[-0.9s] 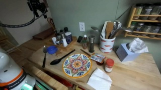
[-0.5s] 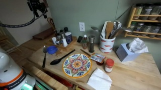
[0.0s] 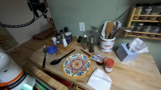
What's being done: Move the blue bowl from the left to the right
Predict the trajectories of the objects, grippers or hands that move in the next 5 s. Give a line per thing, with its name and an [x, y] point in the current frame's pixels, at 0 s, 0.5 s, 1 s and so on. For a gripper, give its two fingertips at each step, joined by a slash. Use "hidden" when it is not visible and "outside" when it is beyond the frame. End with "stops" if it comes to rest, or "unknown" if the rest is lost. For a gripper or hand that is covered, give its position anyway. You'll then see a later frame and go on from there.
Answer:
blue bowl: [52, 50] [52, 50] [52, 50] [52, 50] [52, 50] [52, 50] [52, 50] [52, 48] [52, 45] [52, 42] [62, 33]
gripper: [46, 18]/[39, 17] [50, 27]/[44, 26] [53, 40]/[48, 38] [52, 43]/[48, 40] [52, 46]/[48, 43] [53, 48]/[50, 45] [55, 51]/[52, 48] [54, 53]/[53, 51] [54, 51]/[53, 51] [52, 46]/[52, 45] [62, 35]/[62, 35]

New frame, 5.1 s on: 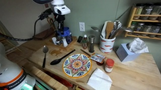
blue bowl: [64, 31] [72, 29] [81, 26] [89, 34] [97, 44] [104, 52] [109, 54] [112, 55] stops
gripper: [63, 35]/[63, 34] [64, 34]/[64, 34] [76, 29]/[77, 29] [95, 33]/[95, 33] [98, 46]/[99, 45] [100, 54]/[100, 54] [105, 54]/[105, 54] [108, 57]/[109, 57] [109, 58]/[111, 56] [105, 55]/[108, 50] [96, 44]/[96, 38]

